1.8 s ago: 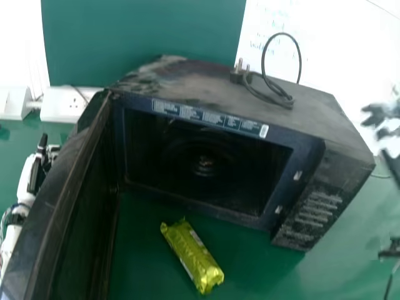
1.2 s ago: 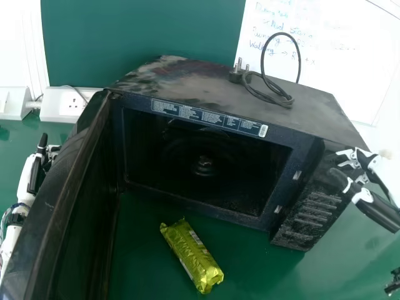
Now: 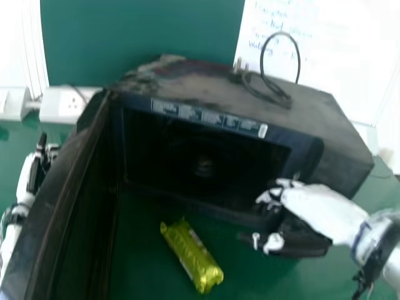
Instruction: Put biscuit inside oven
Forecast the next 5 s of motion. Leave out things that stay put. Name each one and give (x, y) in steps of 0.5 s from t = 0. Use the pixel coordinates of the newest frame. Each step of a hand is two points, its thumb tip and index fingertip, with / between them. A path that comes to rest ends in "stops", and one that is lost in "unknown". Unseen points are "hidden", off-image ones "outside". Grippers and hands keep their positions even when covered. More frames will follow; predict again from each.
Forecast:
left robot hand: (44, 133)/(62, 148) (48, 132)/(65, 146) (51, 131)/(68, 146) (53, 133)/(70, 148) (54, 134)/(70, 149) (55, 133)/(70, 148) (55, 133)/(71, 148) stops
right robot hand: (239, 236)/(255, 203) (229, 235)/(247, 200) (214, 238)/(236, 205) (193, 246)/(219, 218) (180, 254)/(205, 227) (179, 260)/(202, 233) (178, 263)/(202, 237) (177, 260)/(206, 234) (176, 256)/(206, 231) (175, 261)/(203, 234) (174, 262)/(200, 236)

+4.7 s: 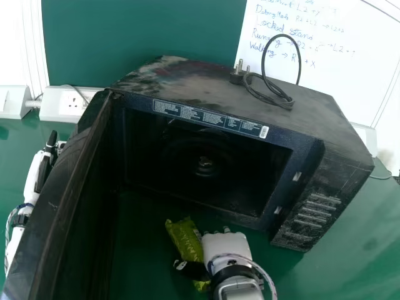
yellow-green biscuit packet: (191, 254) (189, 254) (188, 254) (192, 231) (196, 207) (198, 186) (192, 174) (188, 166) (192, 161) (193, 162) (191, 165)
right robot hand: (174, 264)/(202, 236) (174, 262)/(199, 236) (174, 259)/(196, 237) (180, 234)/(201, 213) (185, 209)/(205, 188) (188, 186)/(208, 167) (183, 174)/(202, 157) (179, 165)/(197, 148) (183, 161)/(200, 145) (184, 167)/(203, 147) (182, 178)/(206, 153)

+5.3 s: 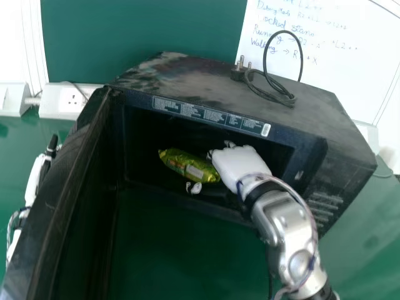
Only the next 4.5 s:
black microwave door: (69, 228) (69, 228) (69, 228) (69, 228) (122, 222) (176, 210) (203, 184) (207, 172) stops
left robot hand: (55, 135)/(71, 149) (56, 136)/(71, 149) (52, 135)/(69, 149) (56, 141)/(72, 141) (77, 158)/(85, 142) (97, 173)/(97, 143) (104, 177)/(100, 143) (105, 180)/(100, 144) (88, 169)/(93, 149) (59, 146)/(81, 157)
right robot hand: (181, 185)/(208, 157) (208, 195)/(234, 164) (248, 216)/(262, 181) (322, 178)/(327, 163) (344, 162)/(352, 159) (361, 149)/(372, 156) (369, 146)/(379, 155) (373, 145)/(384, 155) stops

